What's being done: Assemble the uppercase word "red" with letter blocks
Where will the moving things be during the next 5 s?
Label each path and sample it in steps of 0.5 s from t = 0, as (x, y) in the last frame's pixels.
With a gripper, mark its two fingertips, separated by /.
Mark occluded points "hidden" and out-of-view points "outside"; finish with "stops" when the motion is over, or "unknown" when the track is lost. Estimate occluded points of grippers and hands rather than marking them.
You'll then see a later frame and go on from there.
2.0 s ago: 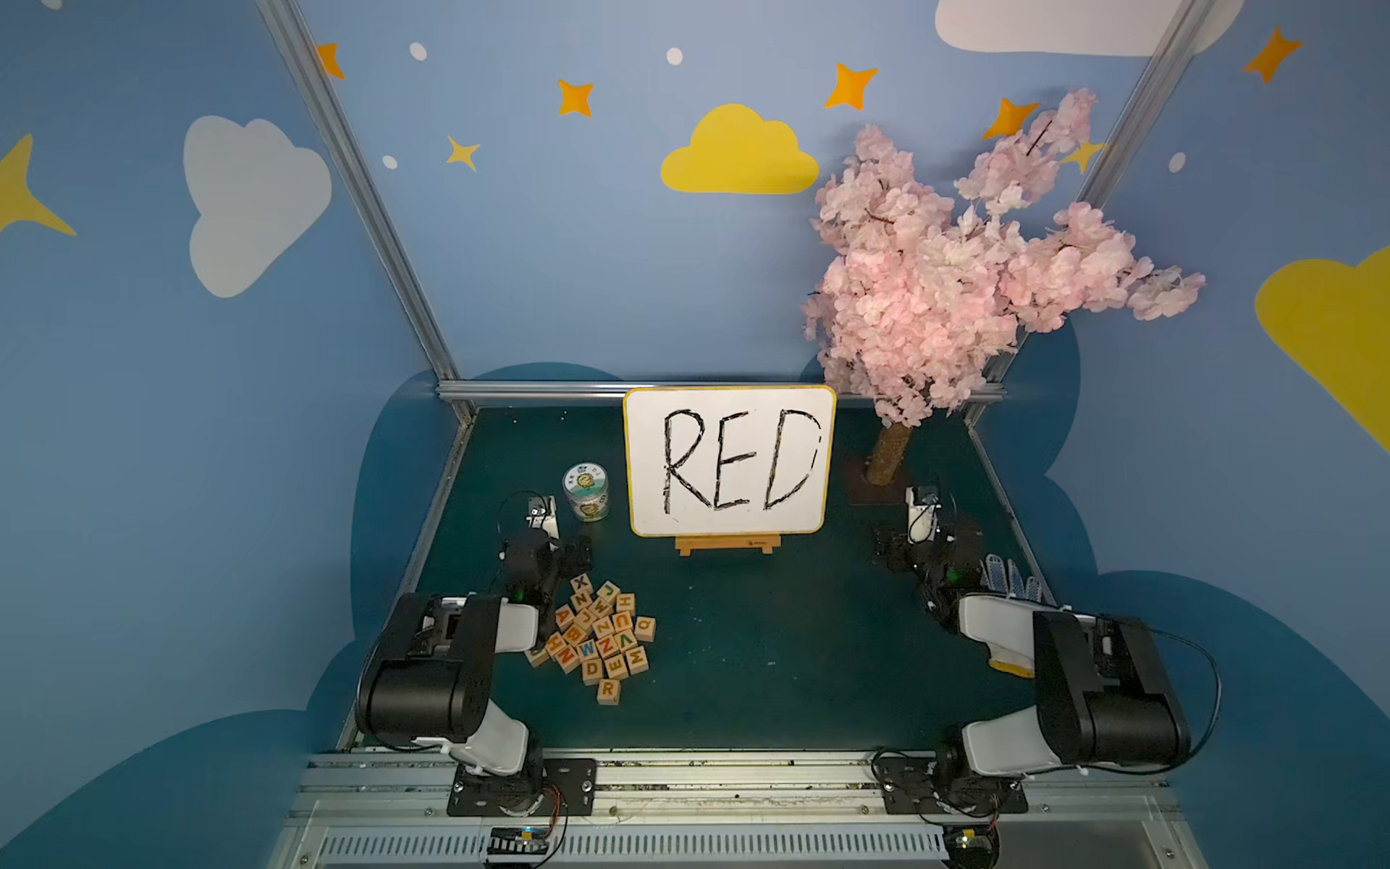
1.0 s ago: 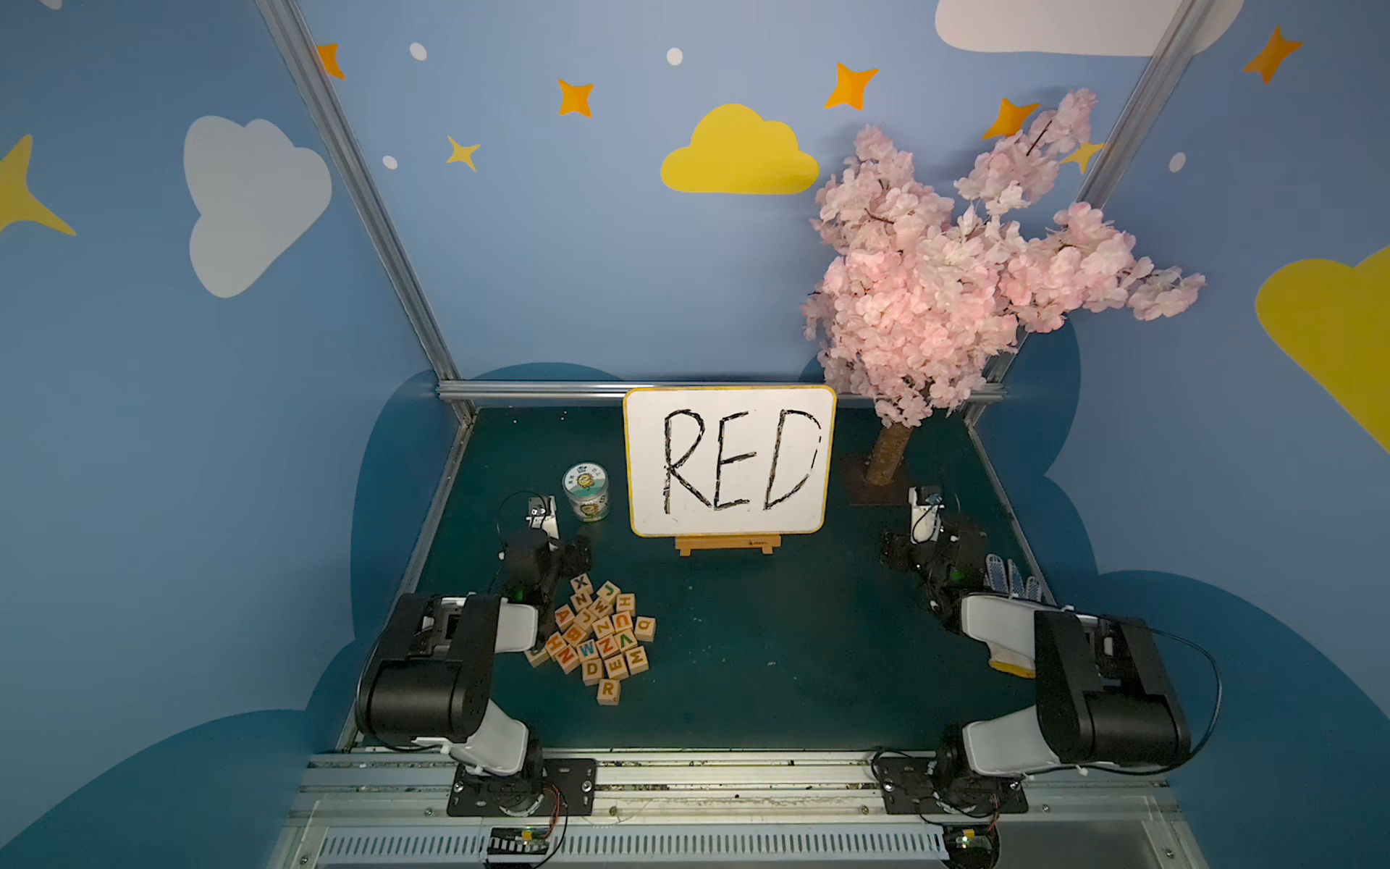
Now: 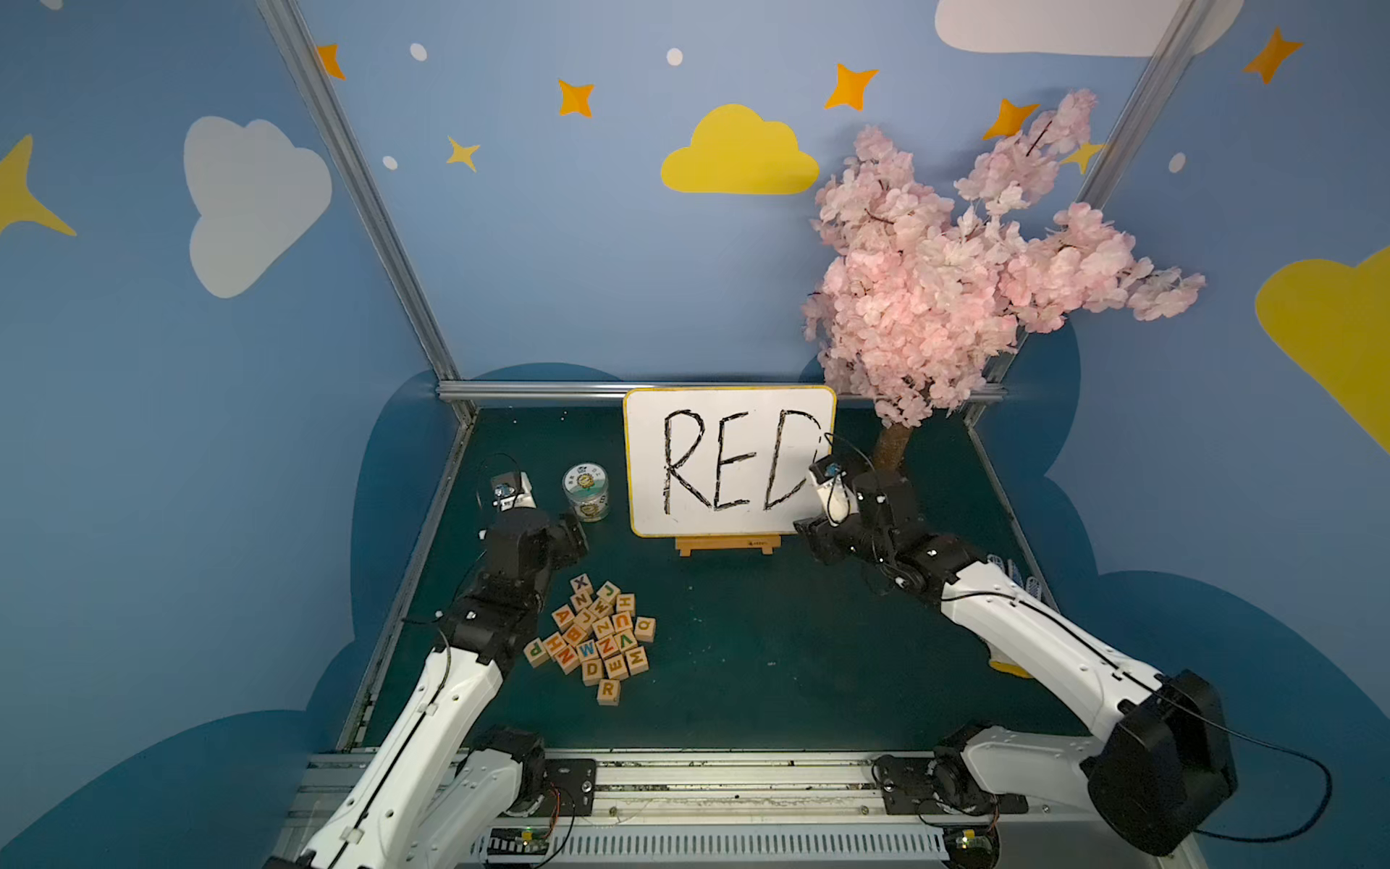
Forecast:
wooden letter R block: (608, 691) (608, 691) (608, 691) (608, 691) (608, 691) (608, 691) (606, 691) (604, 691) (602, 691) (608, 691) (657, 646)
left gripper: (580, 526)/(586, 552) (565, 587)/(572, 615) (556, 617)/(567, 643) (553, 632)/(564, 656) (550, 634)/(561, 658) (549, 633)/(562, 657) (549, 632)/(563, 656) (549, 632)/(563, 656) (549, 630)/(563, 654) (553, 624)/(567, 648) (574, 596)/(585, 622)
right gripper: (819, 558)/(808, 530) (748, 622)/(726, 599) (681, 683)/(656, 666) (648, 703)/(627, 687) (640, 709)/(618, 692) (630, 710)/(608, 695) (624, 712)/(602, 695) (619, 709)/(602, 691) (613, 704)/(600, 689) (616, 704)/(601, 687) (666, 656)/(651, 641)

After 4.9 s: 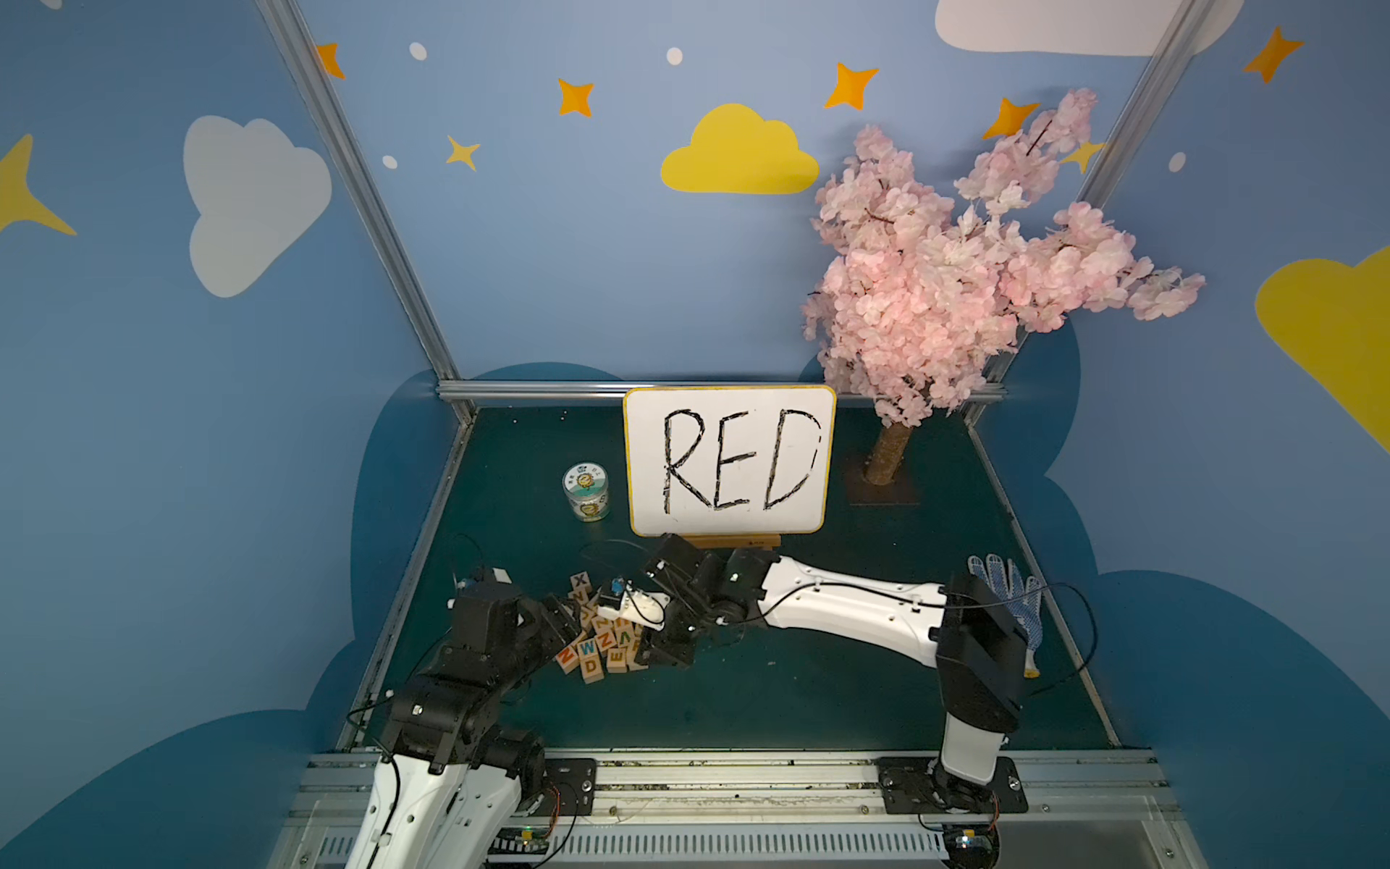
wooden letter R block: (647, 654) (698, 612) (702, 600) (698, 597) (692, 596) stops
left gripper: (569, 604)/(580, 630) (594, 564)/(603, 590) (607, 546)/(614, 572) (610, 540)/(616, 567) (609, 537)/(615, 565) (603, 533)/(610, 561) (597, 532)/(603, 559) stops
right gripper: (656, 665)/(641, 650) (707, 623)/(691, 608) (711, 609)/(696, 594) (709, 609)/(693, 593) (715, 614)/(693, 593) (708, 598)/(689, 571) (721, 600)/(684, 591) (724, 595)/(680, 595) (718, 590)/(675, 590) stops

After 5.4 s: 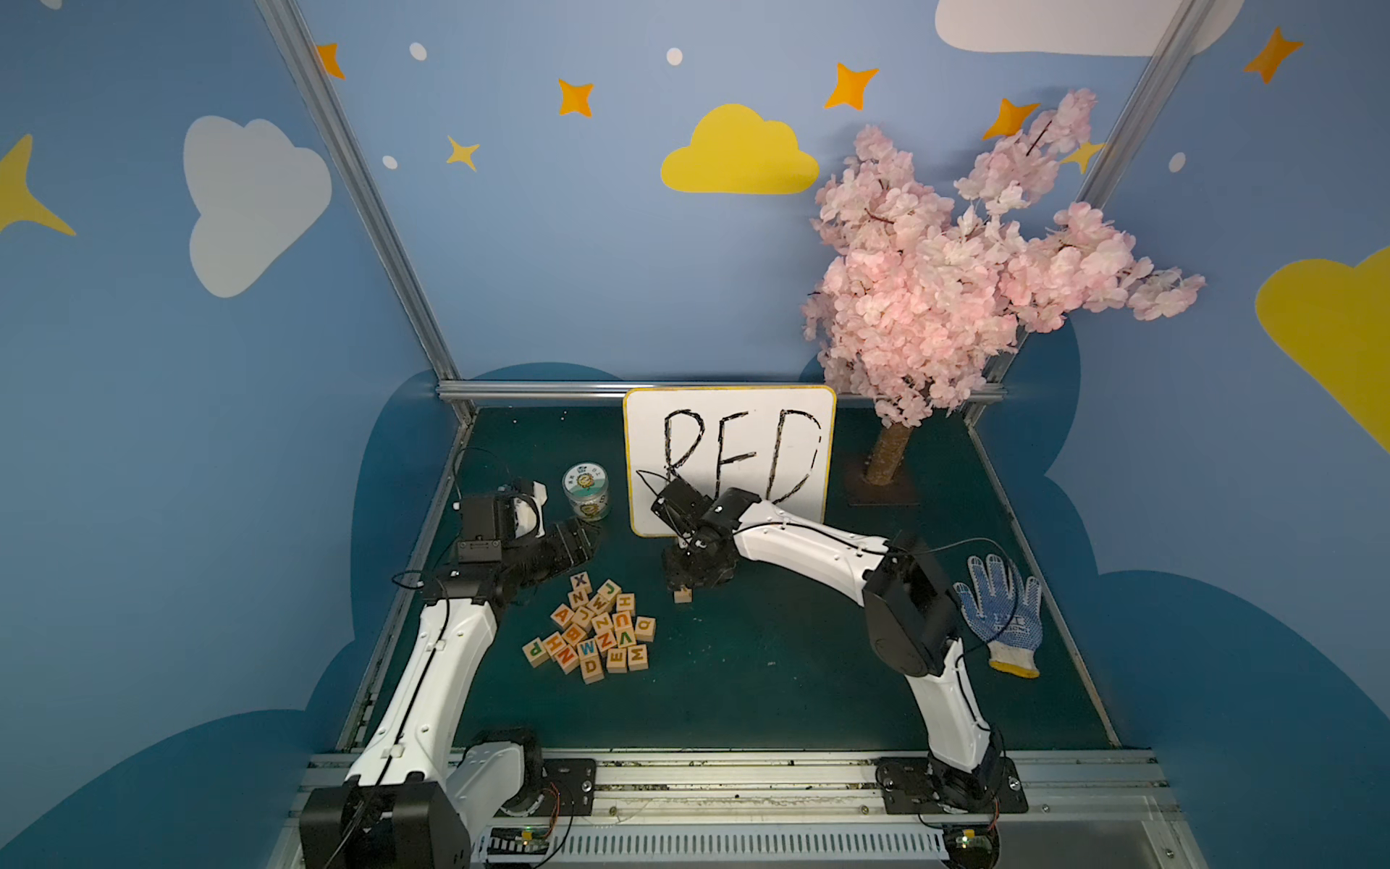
left gripper: (582, 528)/(591, 554) (549, 516)/(563, 542) (536, 515)/(552, 541) stops
right gripper: (712, 582)/(671, 582) (679, 607)/(655, 587) (657, 658)/(631, 642) (643, 675)/(616, 663) (633, 683)/(607, 671) (631, 677)/(606, 665) (635, 665)/(609, 654) (632, 657)/(610, 642) (620, 656)/(601, 634) stops

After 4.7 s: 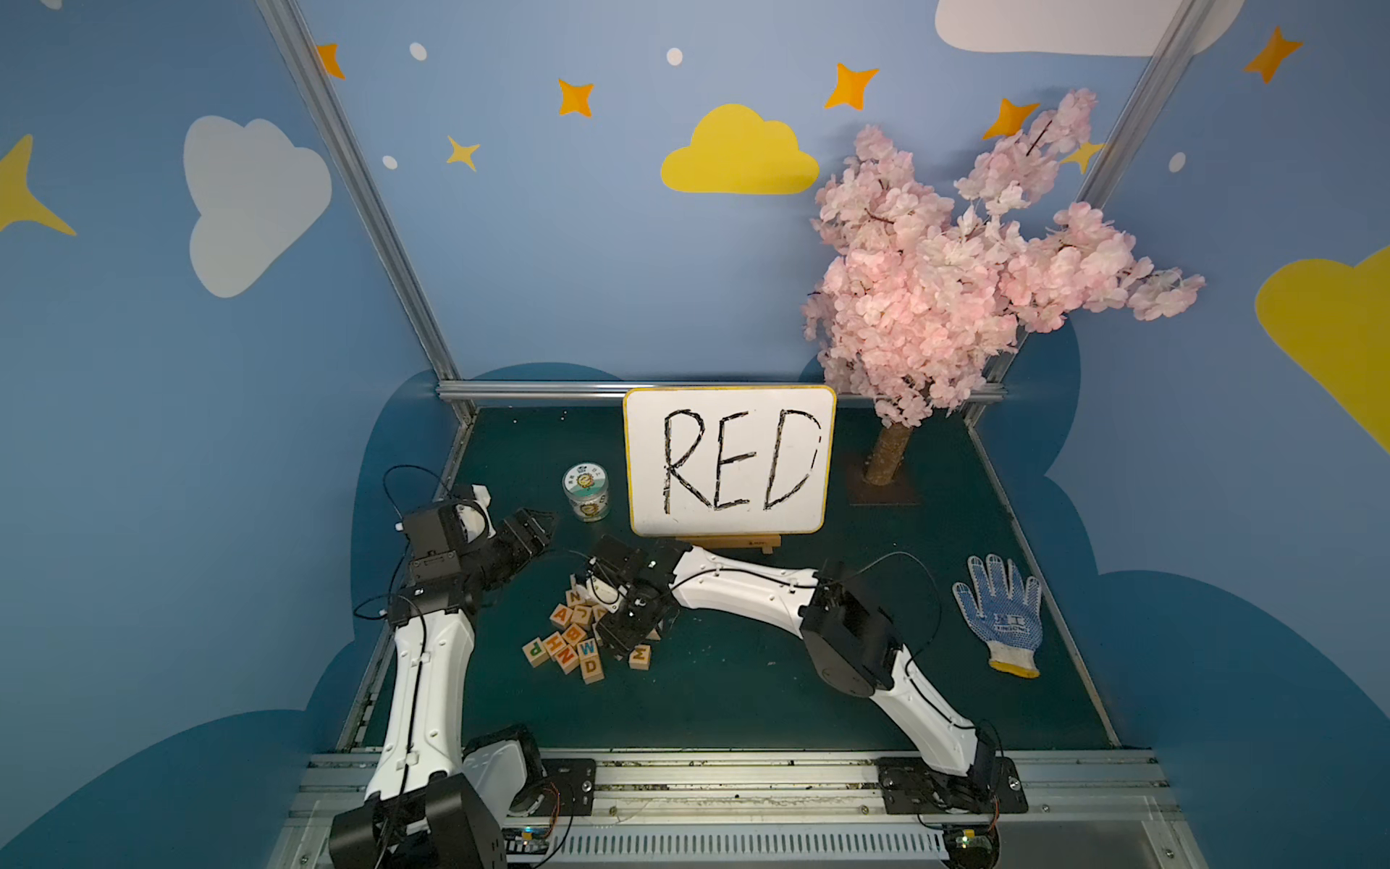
left gripper: (534, 515)/(549, 541) (534, 515)/(549, 541) (536, 513)/(552, 539) (598, 537)/(605, 565) (628, 559)/(630, 588) (641, 576)/(639, 604) (655, 588)/(650, 620) (667, 601)/(659, 633) (675, 610)/(667, 643) (671, 615)/(660, 647) (652, 613)/(641, 645)
right gripper: (617, 656)/(597, 634) (621, 647)/(602, 626) (643, 608)/(625, 587) (728, 597)/(710, 580) (736, 595)/(716, 589) (736, 591)/(715, 589) (743, 587)/(715, 584) (749, 584)/(718, 581) stops

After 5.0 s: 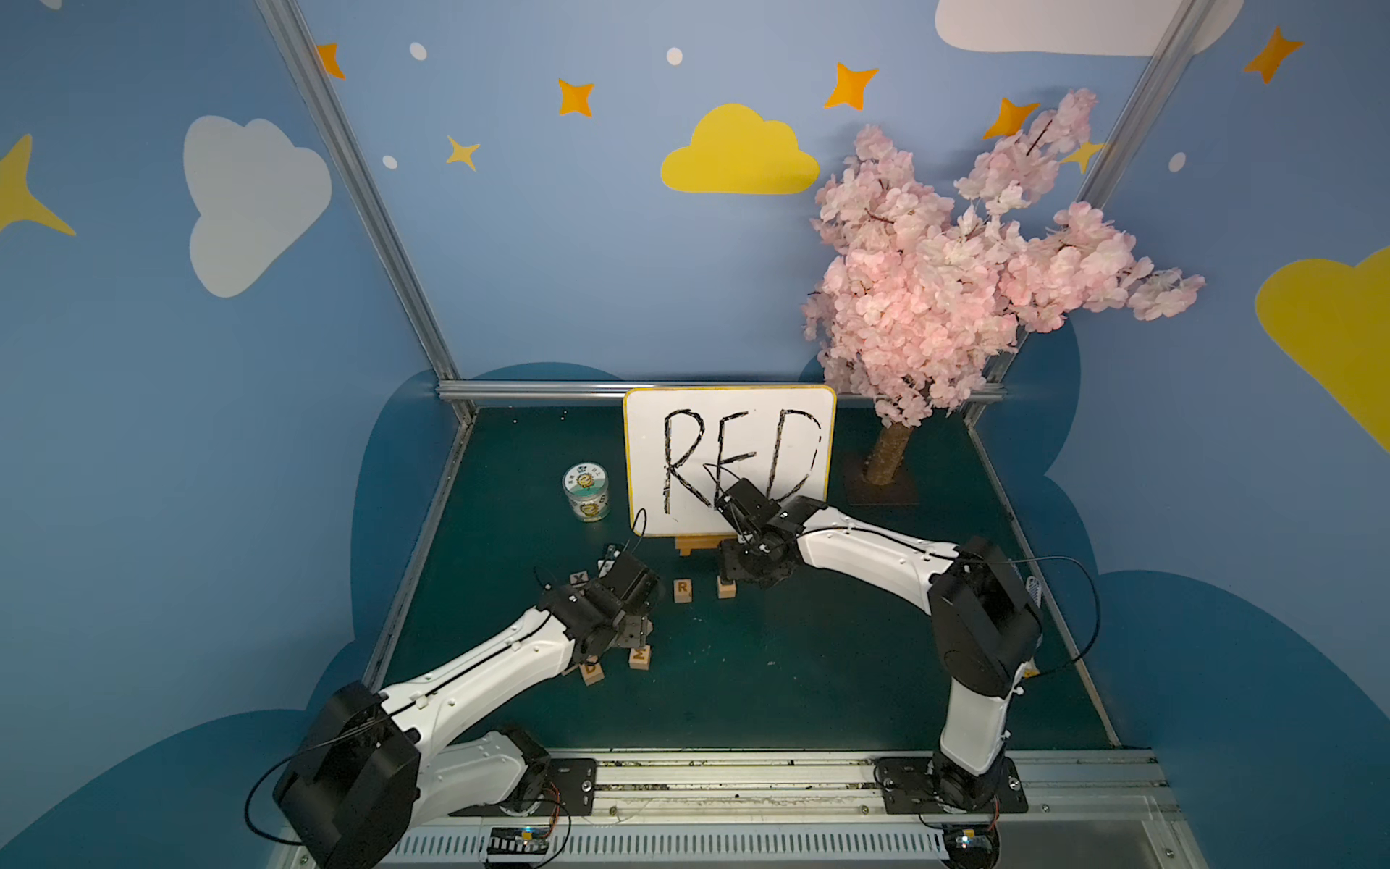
left gripper: (652, 613)/(641, 645) (655, 629)/(645, 663) (652, 641)/(641, 676) (640, 625)/(631, 659) (625, 576)/(622, 608) (608, 522)/(611, 552) (603, 512)/(607, 543) stops

